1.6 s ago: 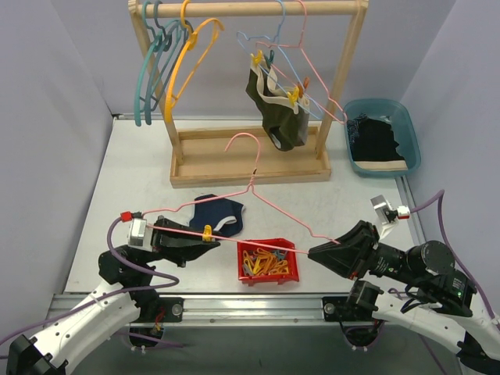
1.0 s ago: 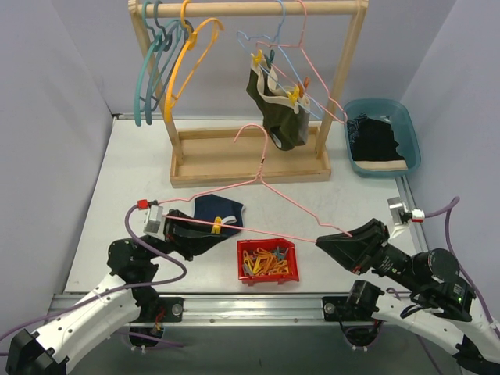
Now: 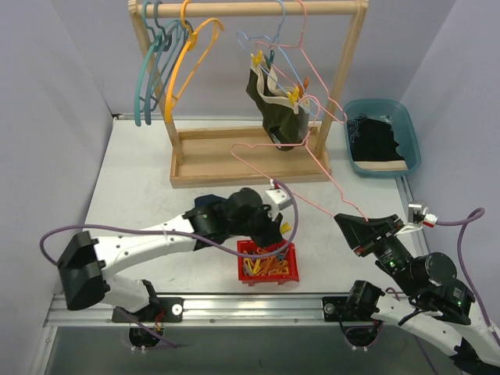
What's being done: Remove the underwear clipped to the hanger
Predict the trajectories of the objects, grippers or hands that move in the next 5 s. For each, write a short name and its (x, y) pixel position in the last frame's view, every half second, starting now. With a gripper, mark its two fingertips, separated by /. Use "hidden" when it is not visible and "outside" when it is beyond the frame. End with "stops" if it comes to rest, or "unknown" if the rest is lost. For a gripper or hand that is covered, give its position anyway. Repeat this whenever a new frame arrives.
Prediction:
pink wire hanger: (298, 159) (280, 132) (261, 104) (245, 80) (244, 66) (239, 63) (238, 63) (233, 67) (234, 65) (236, 65) (229, 68)
yellow clothespin: (284, 229) (277, 237) (269, 244) (262, 251) stops
navy underwear: (217, 216) (217, 216) (217, 216) (217, 216) (217, 216) (217, 216) (217, 217) (221, 216) (252, 205) (331, 174) (386, 113)
robot's left gripper: (280, 237)/(282, 239) (253, 244)/(269, 264) (221, 216)/(246, 231) (199, 224)/(223, 234) (195, 225)/(220, 233) (191, 224)/(215, 232) (177, 220)/(201, 225) (165, 221)/(187, 224) (167, 223)/(190, 225) (183, 218)/(208, 222) (197, 212)/(224, 217)
robot's right gripper: (336, 214)/(338, 213) (326, 208)/(329, 207) (281, 170)/(285, 169) (263, 124)/(267, 123) (256, 110)/(260, 109) (231, 139)/(267, 128) (210, 207)/(238, 193) (220, 222)/(243, 211) (256, 198)/(260, 197) (343, 186)/(347, 189) (397, 117)/(403, 125)

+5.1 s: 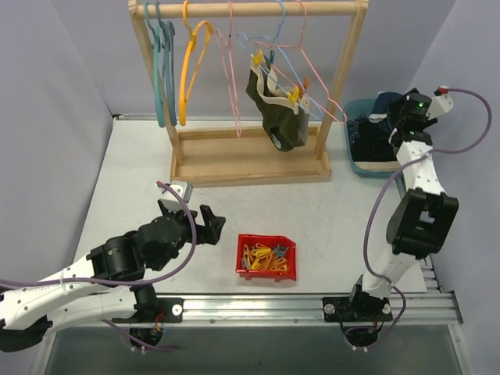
navy underwear: (387, 108) (384, 113) (380, 119) (377, 123) stops
pink wire hanger: (302, 66) (300, 66) (299, 66) (297, 67) (294, 69) (288, 69) (289, 69) (290, 69) (294, 68) stops
teal clothespin: (270, 58) (271, 57) (272, 56) (277, 56) (289, 57) (296, 57) (298, 55) (296, 54) (279, 56) (273, 57) (276, 55)
orange clothespin: (302, 87) (300, 87) (298, 87) (295, 88) (290, 91) (283, 91) hidden hidden hidden (297, 89) (296, 88)
robot's left gripper: (197, 211)/(224, 217) (192, 209)/(218, 214) (191, 212)/(216, 218) (190, 213)/(214, 219) (192, 214)/(215, 220) (191, 215)/(215, 222) (188, 216)/(211, 222) (186, 215)/(209, 221) (186, 215)/(209, 221) (181, 216)/(204, 221) (178, 218)/(201, 222)
robot's right gripper: (393, 106)/(405, 122) (393, 109)/(409, 130) (367, 107)/(393, 113) (311, 117)/(333, 109) (311, 98)/(337, 93) (280, 99)/(306, 96) (261, 96)/(288, 98) (280, 98)/(308, 103) (294, 102)/(319, 104) (304, 111)/(319, 110) (306, 113)/(317, 112)

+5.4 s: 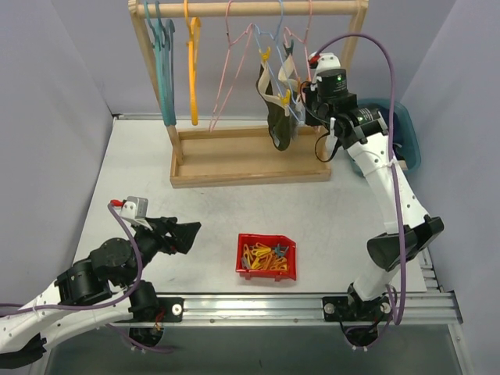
pink wire hanger: (304, 63) (319, 54) (334, 62) (378, 95) (333, 135) (289, 174) (263, 198) (253, 209) stops
gray underwear: (293, 99) (302, 80) (318, 109) (340, 161) (317, 197) (295, 233) (285, 253) (284, 259) stops
teal clothespin: (288, 48) (301, 26) (319, 51) (352, 112) (323, 159) (295, 206) (278, 234) (270, 245) (270, 245) stops
orange clothespin: (302, 85) (315, 74) (331, 106) (361, 168) (334, 195) (306, 223) (289, 241) (282, 252) stops
robot's left gripper: (176, 218)/(199, 222) (177, 216)/(200, 221) (176, 213)/(200, 217) (183, 211)/(207, 217) (207, 219)/(225, 235) (235, 218)/(250, 240) (251, 214)/(258, 250) (264, 232)/(260, 267) (273, 240)/(267, 267) (276, 243)/(273, 255) (274, 249)/(274, 249)
robot's right gripper: (307, 113)/(311, 112) (318, 97)/(322, 97) (332, 124)/(335, 124) (357, 177)/(360, 176) (313, 214)/(315, 212) (301, 236)/(302, 234) (292, 248)/(293, 246) (288, 257)/(289, 255) stops

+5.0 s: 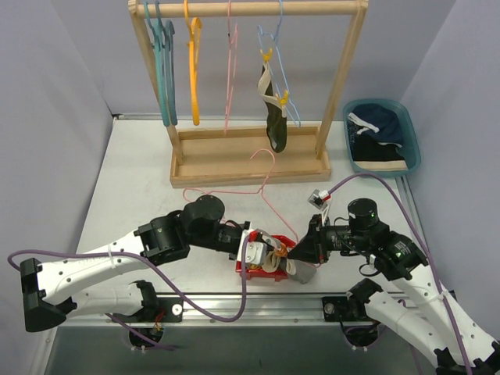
pink wire hanger: (253, 209) (255, 208) (255, 208) (255, 208) (255, 208) (256, 207) (256, 206) (257, 205) (266, 199) (319, 175) (356, 157)
gray underwear: (284, 259) (284, 258) (284, 257) (284, 257) (284, 257) (284, 257) (284, 257) (284, 257) (282, 255) (297, 247) (352, 235)
teal clothespin: (266, 245) (260, 242) (258, 241) (258, 241) (258, 241) (258, 240) (260, 238) (259, 236) (262, 226) (309, 191) (346, 204)
orange clothespin: (281, 251) (284, 249) (284, 248) (284, 248) (284, 248) (284, 248) (285, 248) (286, 247) (291, 243) (321, 222) (342, 214)
robot's left gripper: (274, 249)/(274, 249) (269, 236)/(269, 237) (261, 236)/(258, 254) (260, 231)/(255, 265) (264, 230)/(260, 258) (265, 237)/(263, 250) (264, 236)/(263, 247) (264, 233)/(262, 243) (258, 223)/(258, 231) (260, 242)/(260, 242) (267, 249)/(267, 249)
robot's right gripper: (288, 255)/(289, 253) (289, 254)/(290, 253) (289, 253)/(290, 251) (289, 253)/(291, 251) (289, 253)/(291, 252) (290, 253)/(291, 252) (290, 253)/(291, 252) (291, 253)/(292, 251) (291, 247)/(293, 245) (332, 224)/(335, 223) (347, 217)/(350, 217)

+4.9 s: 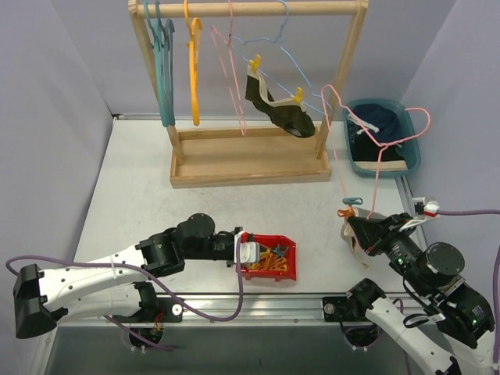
pink wire hanger: (364, 153) (310, 183) (297, 191) (305, 184) (293, 186) (288, 183) (305, 170) (290, 168) (278, 161) (273, 160) (269, 161)
gray underwear: (361, 234) (296, 244) (299, 250) (302, 256) (289, 267) (283, 264) (288, 259) (276, 258) (273, 256) (268, 255) (271, 260)
teal clothespin: (352, 201) (306, 225) (302, 234) (310, 238) (304, 244) (298, 241) (305, 233) (294, 231) (284, 229) (282, 233) (280, 231)
orange clothespin: (345, 212) (319, 230) (315, 240) (326, 246) (320, 249) (314, 245) (321, 236) (310, 235) (301, 233) (299, 238) (298, 238)
robot's left gripper: (267, 250)/(267, 250) (267, 229)/(268, 241) (275, 218)/(281, 251) (265, 214)/(272, 242) (285, 227)/(280, 252) (291, 221)/(283, 247) (279, 224)/(272, 249) (286, 206)/(277, 236) (280, 204)/(267, 240) (285, 197)/(274, 231) (289, 199)/(276, 235)
robot's right gripper: (350, 217)/(353, 216) (320, 236)/(323, 234) (318, 245)/(320, 243) (331, 250)/(333, 247) (316, 253)/(316, 250) (310, 250)/(311, 247) (320, 241)/(321, 238) (308, 239)/(308, 236) (299, 235)/(299, 232) (298, 241)/(297, 237) (296, 240)/(294, 237)

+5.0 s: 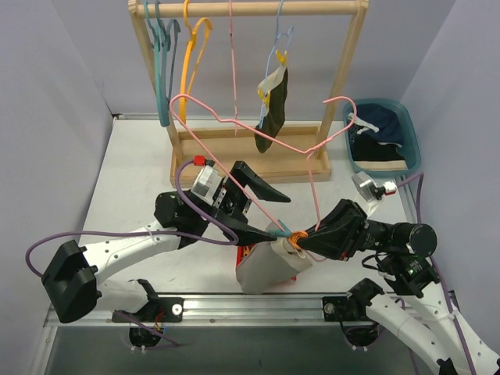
pink wire hanger: (269, 161) (265, 162) (266, 162) (266, 162) (268, 174) (273, 207) (278, 239) (286, 251) (295, 257) (298, 259) (298, 259)
gray underwear: (271, 260) (266, 264) (268, 261) (270, 261) (272, 264) (277, 271) (283, 277) (287, 279) (289, 279) stops
teal clothespin: (280, 230) (277, 230) (278, 230) (280, 230) (282, 234) (288, 247) (294, 260) (299, 268) (304, 275) stops
orange clothespin: (298, 238) (295, 237) (296, 237) (297, 237) (297, 242) (299, 252) (300, 263) (308, 279) (318, 296) (323, 304) (323, 304)
robot's left gripper: (289, 199)/(276, 235) (294, 202)/(281, 237) (293, 204)/(280, 239) (291, 207)/(278, 241) (293, 212)/(280, 245) (257, 182)/(256, 207) (240, 215)/(247, 222) (234, 213)/(242, 218) (221, 197)/(236, 205) (209, 189)/(217, 193) (208, 190)/(223, 198)
robot's right gripper: (296, 240)/(294, 237) (294, 239)/(292, 236) (294, 239)/(293, 236) (295, 239)/(294, 236) (296, 239)/(295, 235) (313, 225)/(313, 222) (311, 227)/(314, 219) (313, 226)/(315, 217) (313, 229)/(318, 213) (311, 229)/(321, 208) (308, 221)/(322, 203)

